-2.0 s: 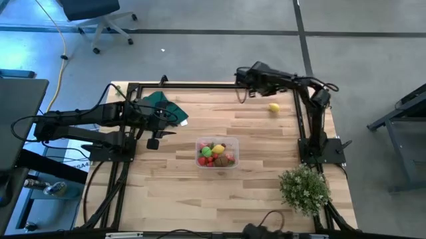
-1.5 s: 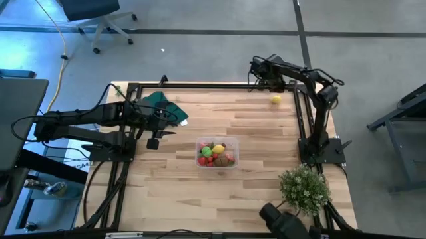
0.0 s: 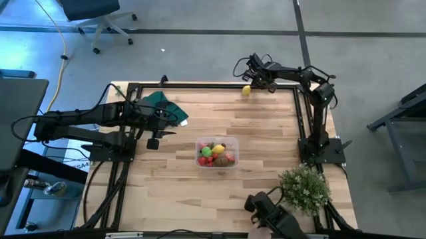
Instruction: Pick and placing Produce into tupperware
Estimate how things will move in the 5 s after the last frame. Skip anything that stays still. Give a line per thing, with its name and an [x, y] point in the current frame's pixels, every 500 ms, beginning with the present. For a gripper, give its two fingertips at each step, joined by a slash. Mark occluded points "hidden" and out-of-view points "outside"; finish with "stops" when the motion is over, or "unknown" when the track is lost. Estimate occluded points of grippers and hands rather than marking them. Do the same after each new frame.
yellow lemon: [246, 90] [245, 91] [243, 96] [243, 103] [248, 107] [252, 109] stops
robot's right gripper: [255, 87]/[255, 87] [249, 82]/[249, 82] [247, 90]/[247, 90] [238, 101]/[238, 101] [239, 100]/[239, 100] [252, 102]/[252, 102] [252, 103]/[252, 103] [252, 103]/[252, 103] [249, 89]/[249, 89] [256, 83]/[259, 83] [248, 92]/[253, 92]

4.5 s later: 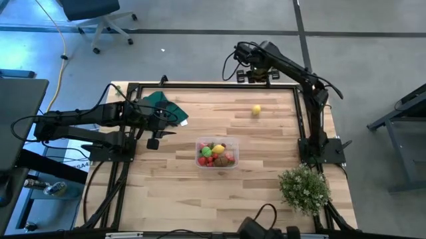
robot's right gripper: [256, 83]/[259, 83] [248, 92]/[253, 92] [249, 101]/[256, 103] [247, 108]/[253, 111] [253, 108]/[259, 111] [251, 103]/[259, 107] [249, 108]/[257, 112] [249, 107]/[257, 111] [250, 106]/[258, 110] [250, 106]/[257, 108] [248, 104]/[254, 106]

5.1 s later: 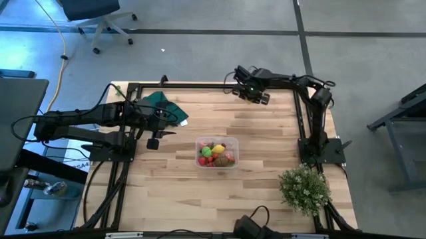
robot's right gripper: [245, 101]/[252, 104] [230, 81]/[238, 82] [229, 118]/[236, 114] [224, 146]/[230, 140] [223, 153]/[228, 147] [224, 154]/[229, 148] [223, 153]/[229, 146] [219, 148]/[224, 140] [231, 112]/[233, 110] [263, 95]/[263, 95] [255, 116]/[255, 116]

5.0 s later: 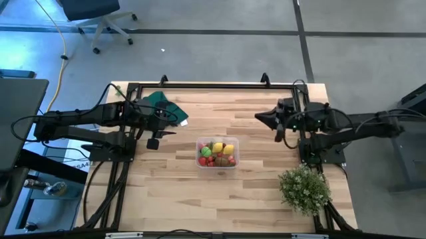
robot's left gripper: [177, 127]/[176, 133] [177, 127]/[176, 133] [177, 127]/[176, 133] [177, 127]/[176, 133] [177, 127]/[176, 133] [177, 127]/[176, 133] [177, 127]/[176, 133] [178, 127]/[177, 133] [177, 134]/[175, 140] [165, 131]/[163, 137] [108, 110]/[108, 118]
robot's right gripper: [255, 116]/[255, 116] [269, 109]/[269, 109] [289, 104]/[289, 104] [302, 104]/[302, 104] [289, 113]/[289, 113] [271, 125]/[271, 125] [267, 128]/[267, 128] stops

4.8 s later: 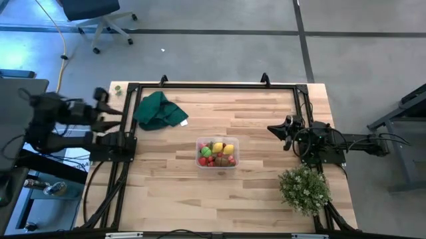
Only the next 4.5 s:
robot's left gripper: [128, 115]/[126, 122] [112, 109]/[112, 117] [155, 124]/[154, 131] [166, 131]/[166, 137] stops

